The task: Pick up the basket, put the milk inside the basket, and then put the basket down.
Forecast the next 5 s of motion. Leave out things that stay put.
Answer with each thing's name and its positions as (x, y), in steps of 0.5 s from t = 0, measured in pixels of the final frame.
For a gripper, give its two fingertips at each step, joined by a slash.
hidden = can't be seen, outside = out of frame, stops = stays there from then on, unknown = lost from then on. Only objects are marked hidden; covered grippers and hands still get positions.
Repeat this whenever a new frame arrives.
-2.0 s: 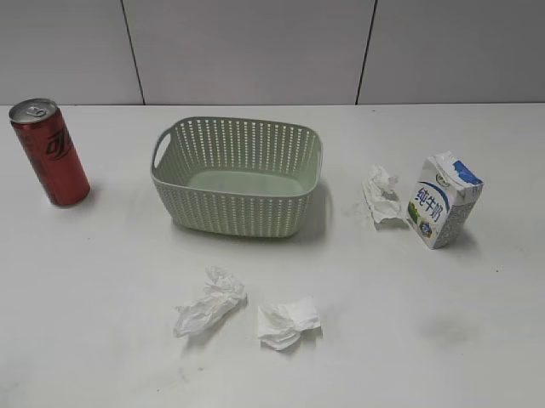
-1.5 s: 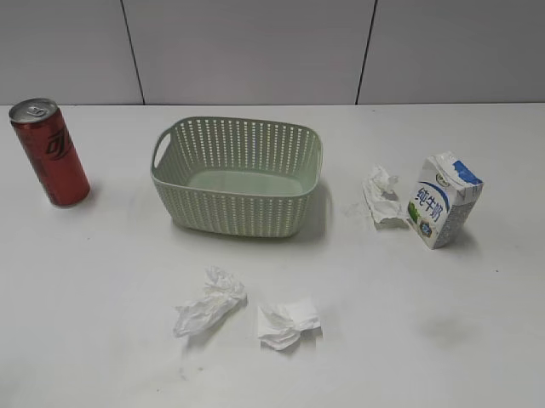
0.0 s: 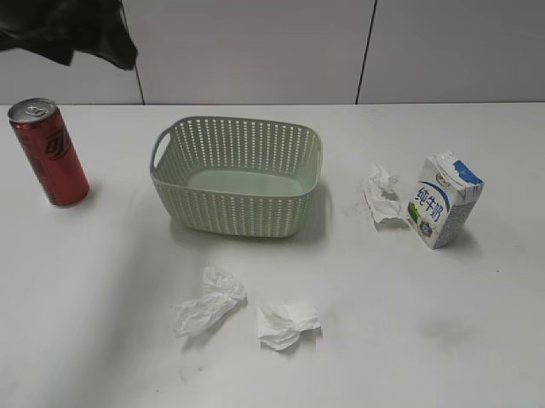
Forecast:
green plastic basket: (237, 177) (236, 177) (236, 177) (233, 175) (230, 164) (230, 158) stops
white and blue milk carton: (445, 201) (445, 201) (445, 201) (445, 201) (445, 201) (445, 201) (445, 201) (445, 201) (445, 201) (445, 199) (444, 150)
robot's left gripper: (65, 57)/(119, 69) (138, 135)/(178, 145) (160, 165)/(179, 168) (166, 169)/(166, 169) (156, 148)/(156, 148) stops
robot's right gripper: outside outside outside outside outside outside outside (452, 183)/(502, 168) (429, 217)/(474, 205) (430, 201)/(452, 197) (425, 152)/(447, 146)

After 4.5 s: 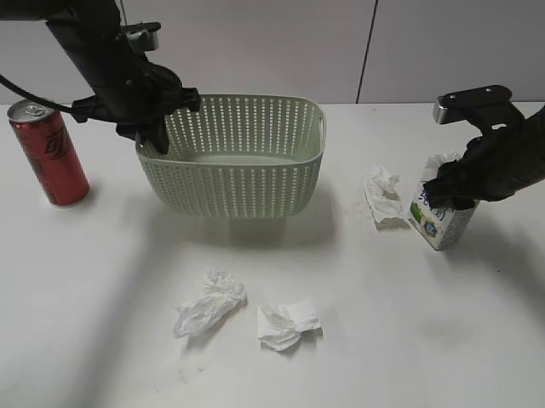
green plastic basket: (232, 156) (232, 156) (234, 150) (234, 146) (233, 150) (232, 153) (233, 154) (234, 159) (236, 168) (238, 178) (238, 178)
white and blue milk carton: (445, 201) (444, 152) (308, 31) (271, 114) (269, 136) (269, 139) (270, 139) (271, 144) (272, 156) (272, 167) (272, 167)
robot's left gripper: (157, 151)/(157, 151) (158, 150)/(158, 150) (160, 146)/(160, 146) (162, 141)/(162, 141) (160, 142)/(160, 142) (159, 143)/(159, 143) (160, 144)/(160, 144) (160, 144)/(160, 144) (165, 153)/(165, 153) (161, 166)/(183, 166) (121, 129)/(169, 129)
robot's right gripper: (430, 201)/(453, 197) (427, 156)/(449, 150) (299, 26)/(320, 14) (257, 137)/(273, 125) (243, 119)/(274, 94) (377, 65)/(424, 50) outside outside outside stops

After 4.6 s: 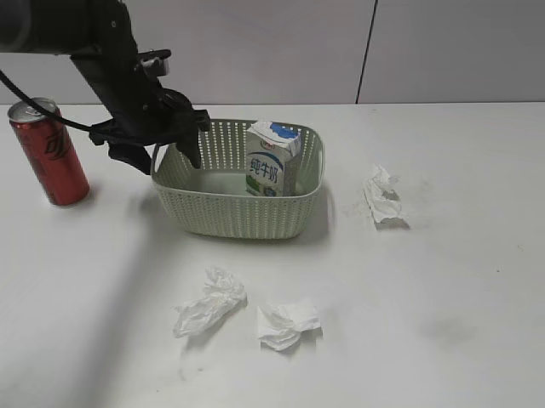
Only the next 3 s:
robot's left gripper: (150, 168)/(190, 167) (101, 102)/(151, 106) outside/(5, 128) outside stops

